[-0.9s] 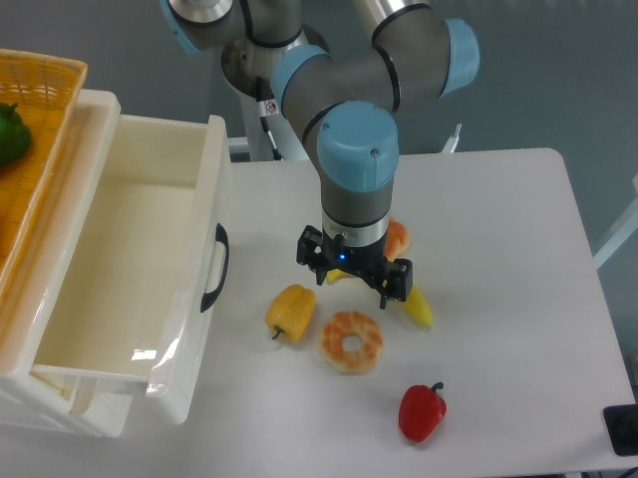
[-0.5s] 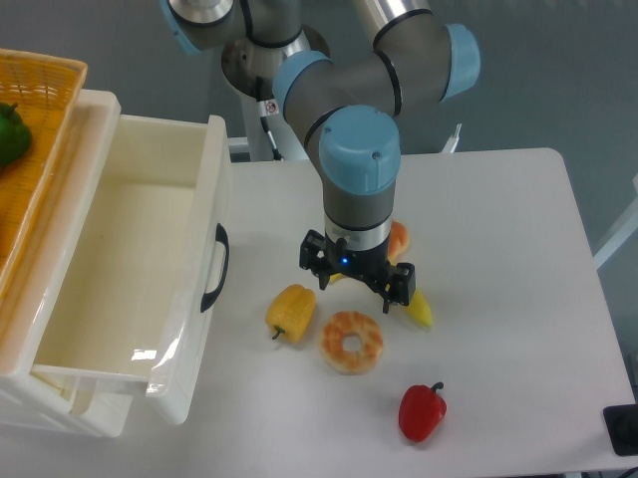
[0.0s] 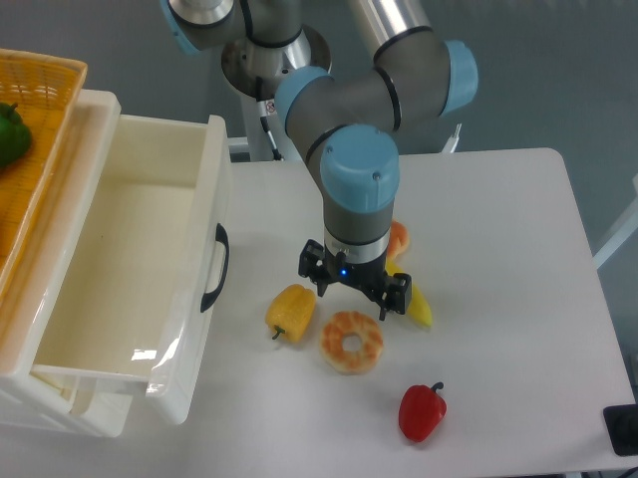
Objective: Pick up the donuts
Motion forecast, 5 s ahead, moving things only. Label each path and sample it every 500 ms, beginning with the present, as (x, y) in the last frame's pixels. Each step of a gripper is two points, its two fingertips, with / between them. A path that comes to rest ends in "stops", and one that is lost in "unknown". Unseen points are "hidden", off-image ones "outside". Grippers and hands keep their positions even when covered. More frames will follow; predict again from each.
gripper: (382, 313)/(326, 291) (382, 325)/(328, 303) (393, 345)/(340, 325) (422, 343)/(370, 326) (422, 344)/(370, 330) (411, 347)/(360, 335) (401, 351)/(350, 337) (400, 353)/(351, 339) (395, 352)/(352, 340) (388, 350)/(359, 342) (379, 349)/(372, 347)

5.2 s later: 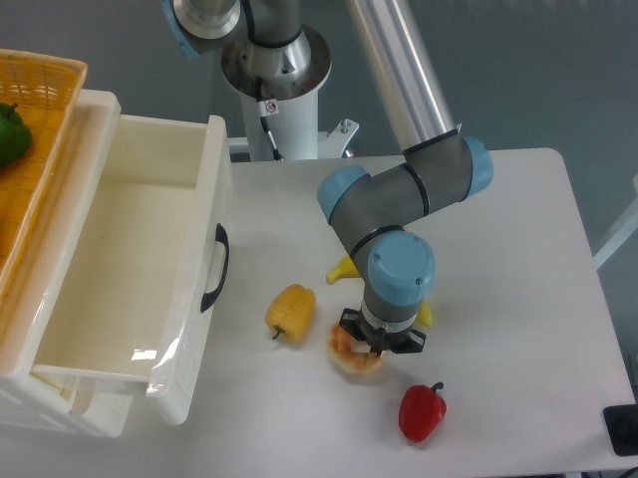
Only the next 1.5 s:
glazed ring donut: (356, 347) (353, 333) (347, 300) (335, 275)
gripper: (383, 350)/(376, 348) (380, 341)/(373, 338) (374, 307)/(369, 302) (355, 286)/(350, 281)

